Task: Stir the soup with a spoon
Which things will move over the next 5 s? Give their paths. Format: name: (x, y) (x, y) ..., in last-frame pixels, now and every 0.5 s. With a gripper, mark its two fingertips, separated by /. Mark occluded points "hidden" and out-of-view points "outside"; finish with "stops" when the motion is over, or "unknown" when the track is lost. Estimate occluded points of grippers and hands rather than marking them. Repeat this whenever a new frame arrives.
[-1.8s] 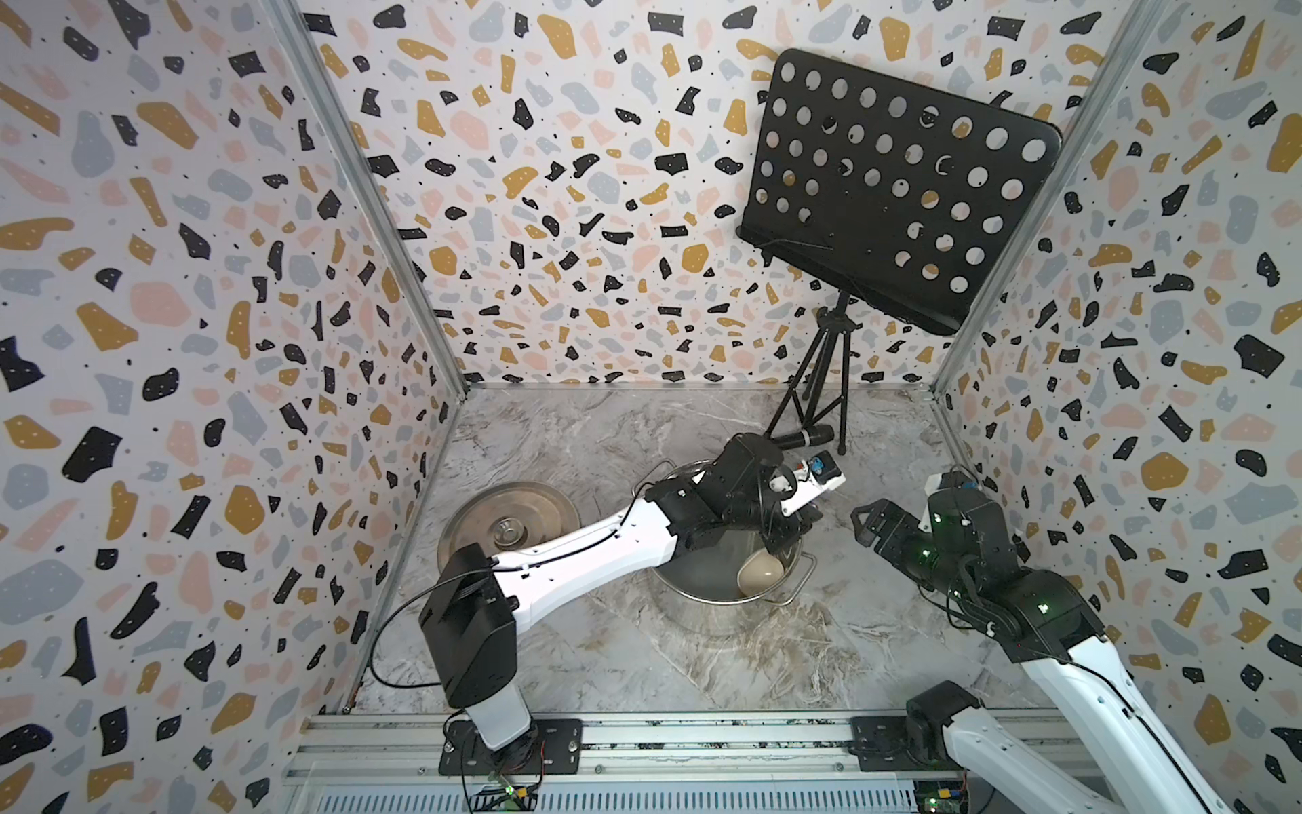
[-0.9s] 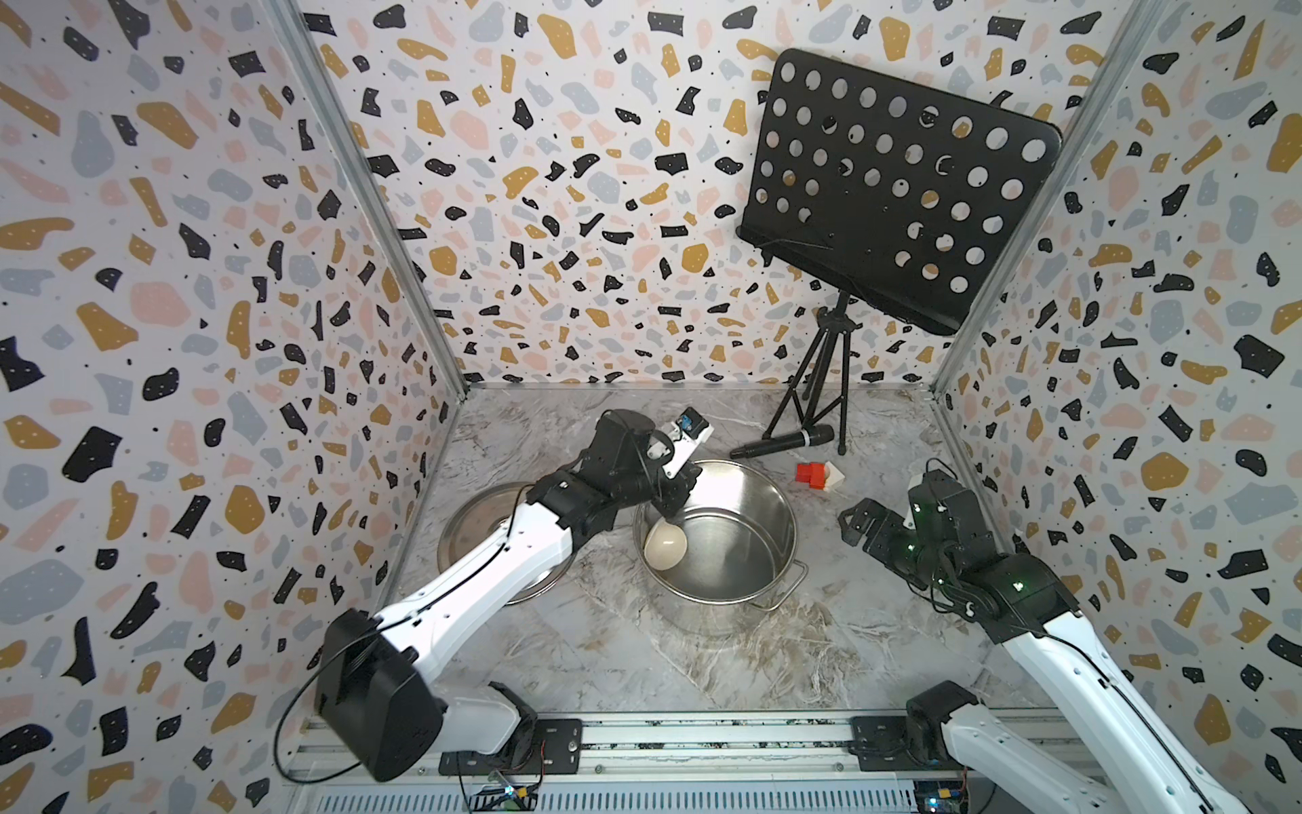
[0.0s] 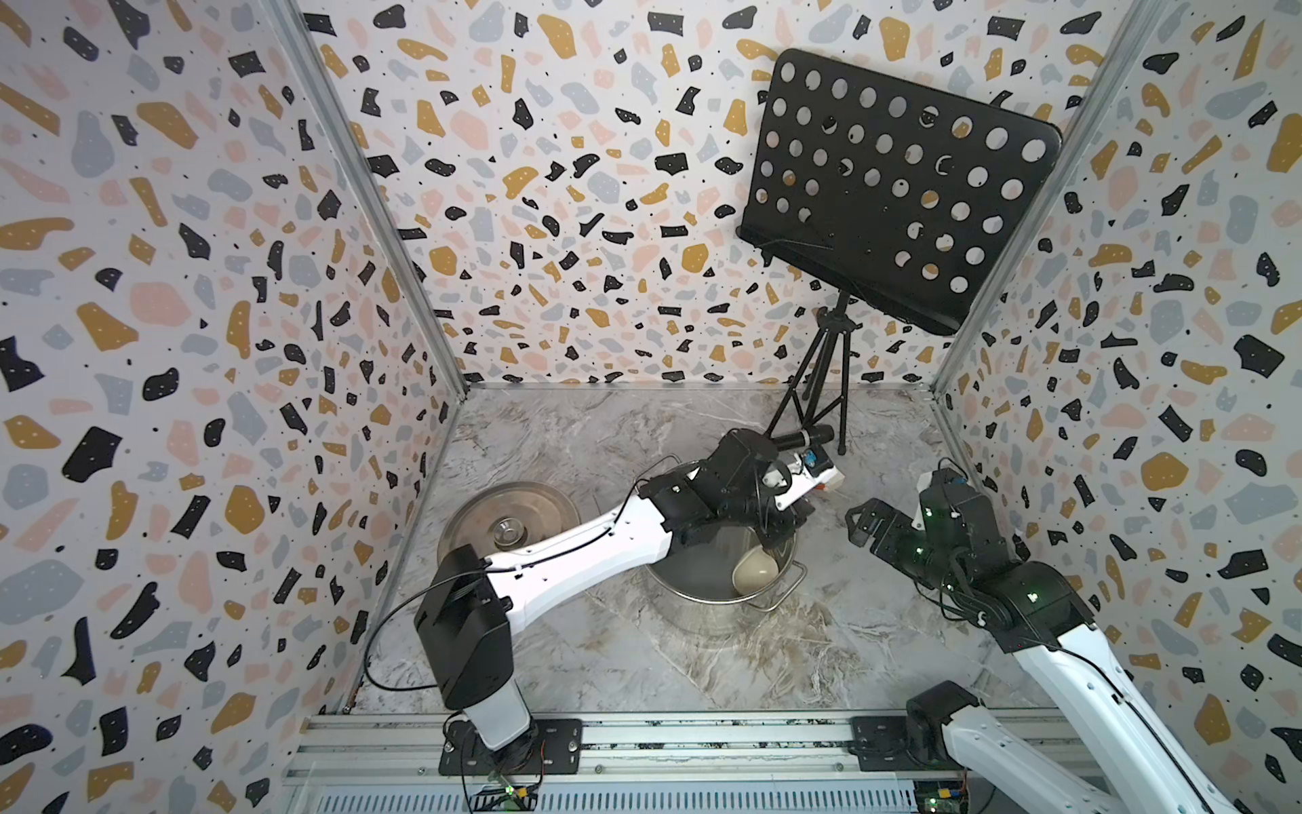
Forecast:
cream ladle spoon: (763, 558) hidden (669, 547) (697, 558) (725, 568) (701, 567) (676, 533) (721, 521) hidden (673, 560) (677, 530)
robot's left gripper: (812, 502)/(813, 503) (775, 545)/(776, 547) (697, 487)/(699, 488) (729, 437)/(731, 438) (805, 498)/(806, 500) (745, 542)/(746, 544) (677, 475)/(679, 476) (765, 447)/(766, 448) (812, 520)/(813, 522) (718, 520)/(720, 521) (704, 462)/(705, 463)

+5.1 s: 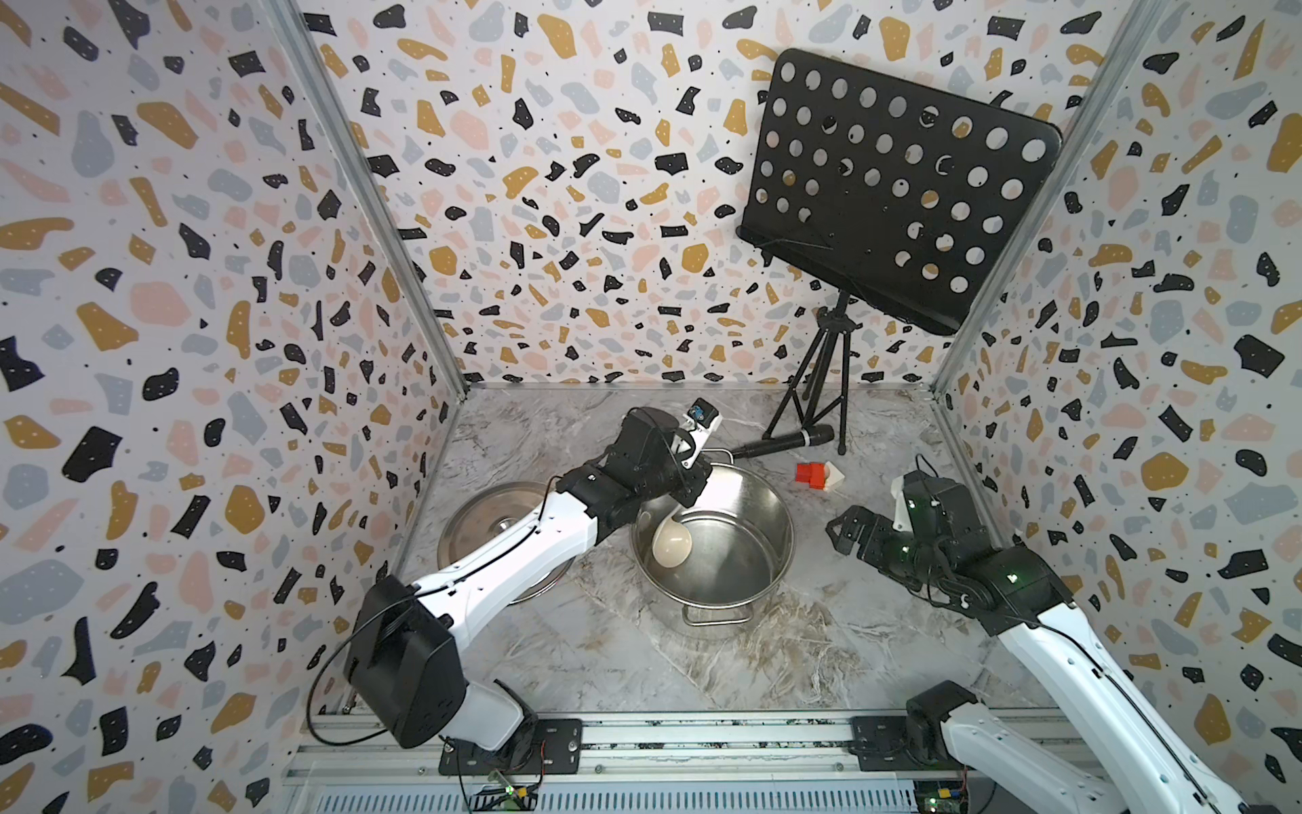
cream ladle spoon: (677, 523) (732, 549) (690, 553) (678, 533) (693, 517) (698, 546) (702, 576) (697, 515) (746, 529) (743, 571) (681, 566)
robot's left gripper: (710, 457)/(711, 458) (778, 488)/(780, 490) (746, 533)/(748, 535) (672, 460)/(673, 461) (740, 433)/(741, 434) (801, 490)/(802, 491) (732, 514)/(733, 515) (709, 446)/(711, 447) (784, 456)/(786, 458) (785, 528)/(787, 530) (715, 506)/(716, 508)

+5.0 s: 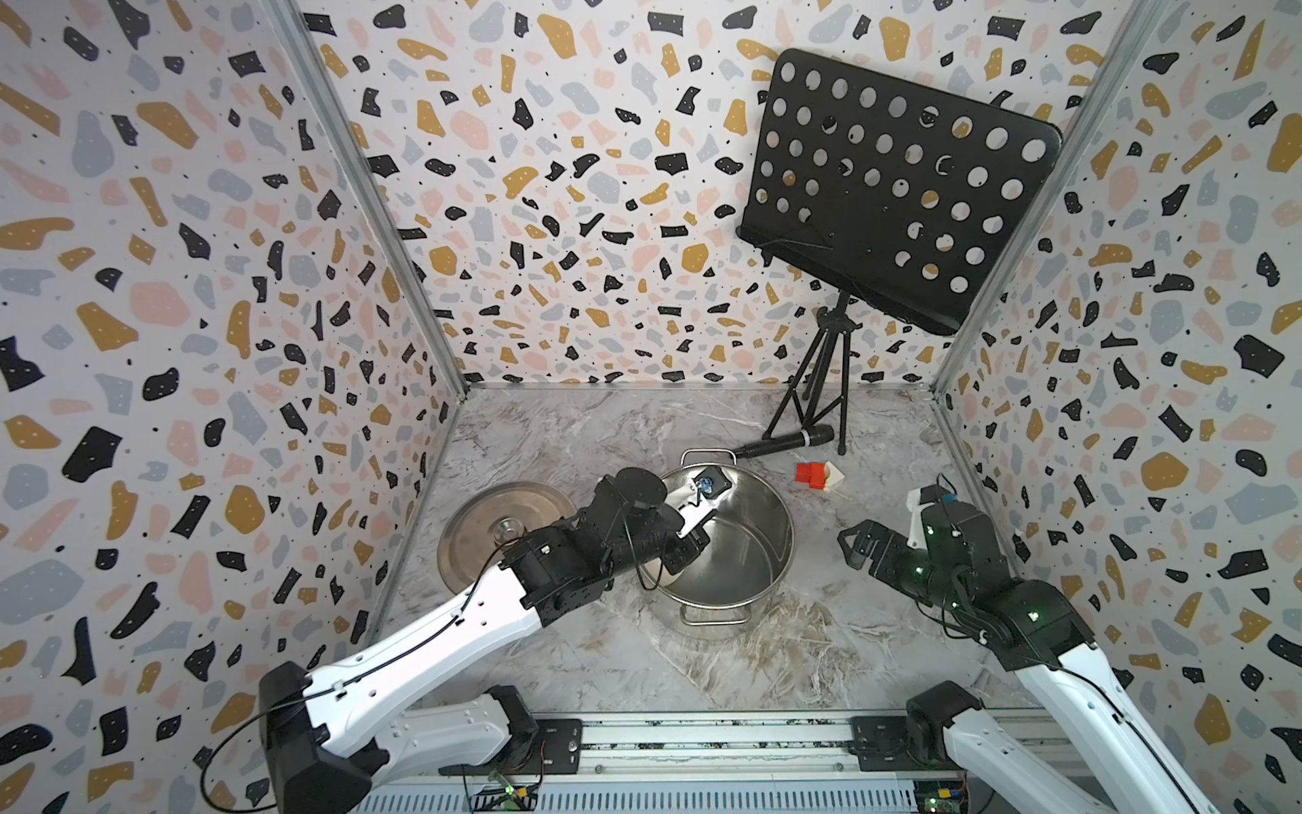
cream ladle spoon: (681, 566) (678, 506) (710, 499) (718, 494) (718, 492) (790, 475) (869, 482) (852, 556) stops
robot's left gripper: (715, 506)/(716, 508) (714, 492)/(715, 495) (744, 575)/(744, 577) (744, 581)/(744, 583) (745, 583)/(745, 585) (744, 574)/(743, 586) (632, 461)/(684, 512) (561, 494)/(623, 504) (528, 500)/(593, 502) (507, 494)/(572, 496) (486, 505)/(546, 499)
robot's right gripper: (840, 535)/(888, 560) (805, 501)/(841, 520) (765, 476)/(774, 504) (719, 482)/(725, 499) (713, 483)/(715, 490) (711, 483)/(711, 486) (865, 472)/(866, 475) (846, 550)/(849, 552) (836, 539)/(838, 540) (836, 542)/(843, 547) (871, 530)/(903, 548)

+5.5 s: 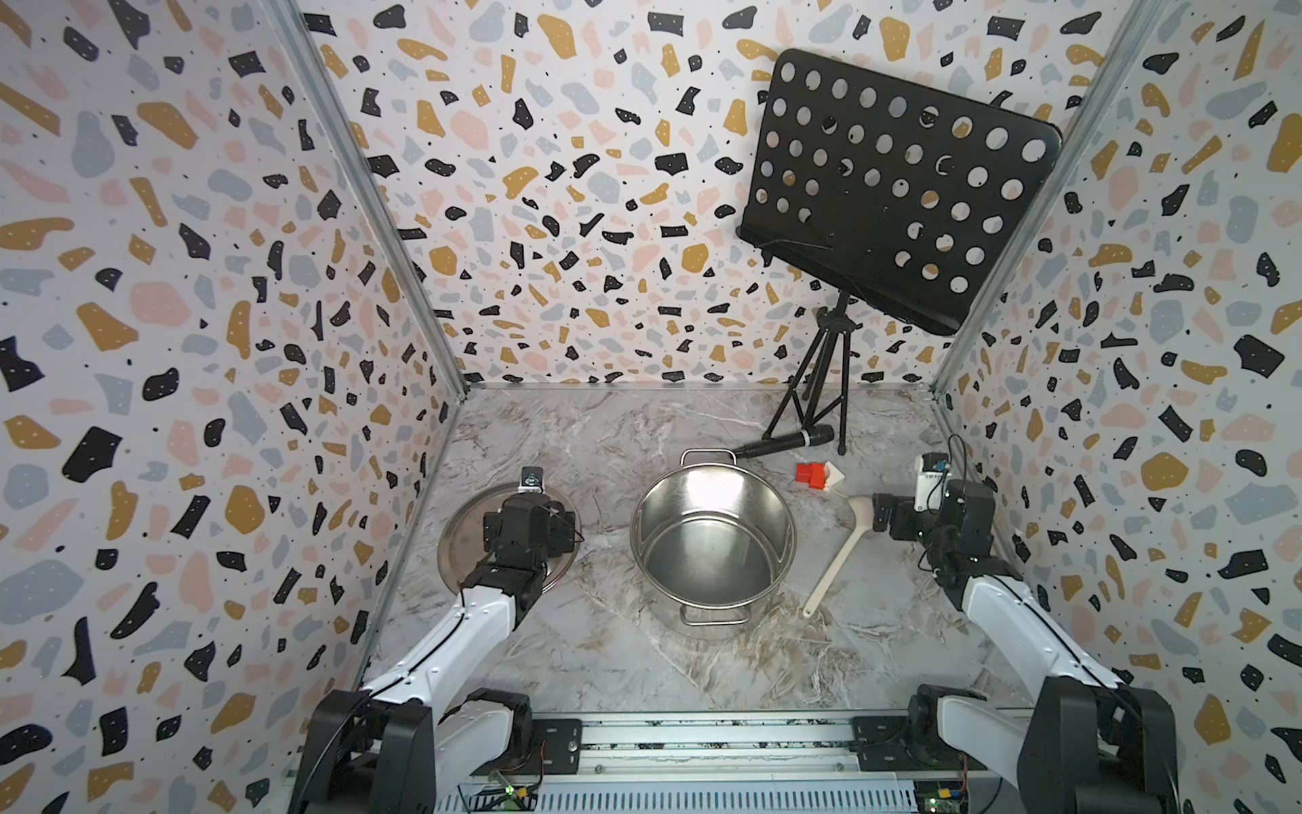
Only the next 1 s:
robot's right gripper: (873, 496)/(925, 498) (850, 511)/(899, 507) (850, 508)/(900, 505)

